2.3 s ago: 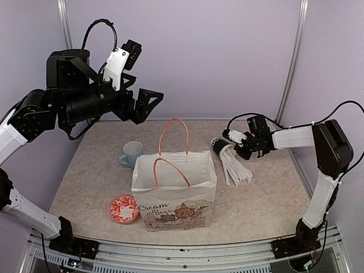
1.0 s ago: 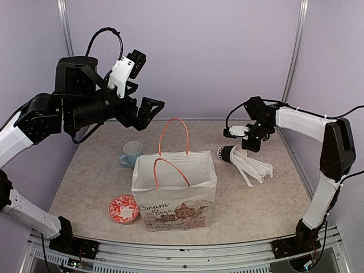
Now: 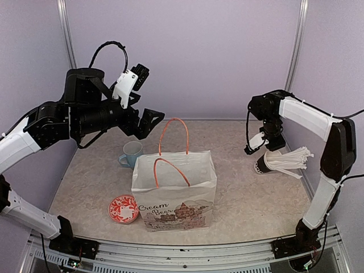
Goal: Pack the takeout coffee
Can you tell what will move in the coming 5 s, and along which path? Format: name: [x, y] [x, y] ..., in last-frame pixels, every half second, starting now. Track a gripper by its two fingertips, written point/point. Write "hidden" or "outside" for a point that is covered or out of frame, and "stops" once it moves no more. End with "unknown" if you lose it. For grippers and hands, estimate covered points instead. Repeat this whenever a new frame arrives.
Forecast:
black paper cup: [267, 163] [269, 169] stops
white wrapped straw: [282, 158] [283, 160] [283, 159] [282, 157] [279, 157] [277, 154] stops
robot's left gripper: [140, 98]/[163, 116] [137, 97]/[160, 113] [138, 98]/[160, 114] [138, 98]/[161, 115] [139, 101]/[161, 117] [135, 100]/[157, 116] [139, 101]/[159, 117] [137, 101]/[157, 116] stops
robot's right gripper: [273, 150]/[273, 150] [276, 158]/[276, 158] [275, 158]/[272, 155] [274, 156]/[271, 151] [269, 161]/[265, 156] [268, 159]/[265, 154] [253, 128]/[252, 124] [274, 127]/[275, 123] [279, 144]/[281, 140] [282, 153]/[284, 149] [284, 154]/[287, 146]

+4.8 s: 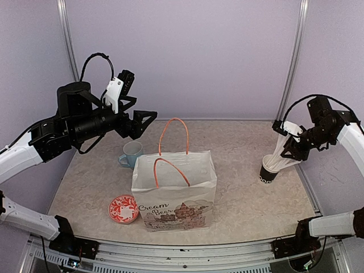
white wrapped straw: [281, 157] [281, 157] [281, 157] [281, 157] [281, 157] [281, 157] [281, 157] [281, 154] [284, 132] [283, 116] [240, 115]
robot's left gripper: [136, 101]/[156, 114] [137, 101]/[157, 115] [138, 102]/[158, 116] [141, 105]/[160, 119] [141, 108]/[159, 122] [138, 108]/[157, 122] [138, 107]/[157, 122] [138, 108]/[157, 122] [138, 108]/[156, 121] [140, 110]/[158, 123] [135, 105]/[154, 116]
robot's right gripper: [282, 155]/[285, 148] [286, 154]/[290, 146] [288, 155]/[292, 146] [285, 148]/[287, 144] [295, 127]/[301, 121] [291, 130]/[297, 126] [292, 138]/[297, 134] [294, 137]/[294, 137] [301, 115]/[301, 115] [310, 80]/[310, 80] [262, 74]/[262, 74]

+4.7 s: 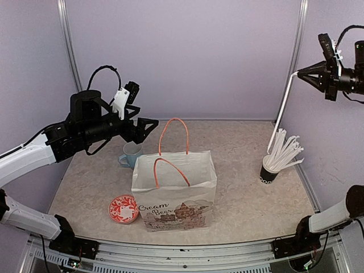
white wrapped straw: [281, 112] [219, 117] [208, 123] [197, 128] [187, 132] [177, 151] [166, 184] [163, 192] stops
robot's left gripper: [139, 110]/[157, 122] [133, 105]/[152, 116] [125, 104]/[145, 114] [123, 106]/[143, 116] [126, 108]/[145, 118] [127, 110]/[145, 120] [125, 112]/[144, 123] [119, 112]/[138, 121] stops
robot's right gripper: [298, 74]/[298, 74] [242, 74]/[242, 74] [187, 112]/[187, 112] [190, 108]/[190, 108] [202, 87]/[202, 87] [182, 114]/[182, 113] [170, 148]/[164, 130] [256, 104]/[260, 97] [284, 119]/[289, 115] [284, 129]/[288, 124] [282, 133]/[284, 131]

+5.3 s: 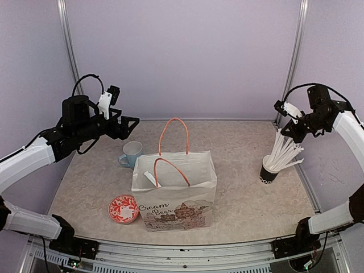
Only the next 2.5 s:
white wrapped straw: [276, 154] [272, 129] [252, 110] [226, 136] [199, 162] [183, 179]
robot's right gripper: [283, 133]/[283, 132] [288, 106]/[288, 106] [279, 76]/[279, 76] [245, 92]/[245, 92] [202, 130]/[202, 130] [177, 143]/[172, 127]

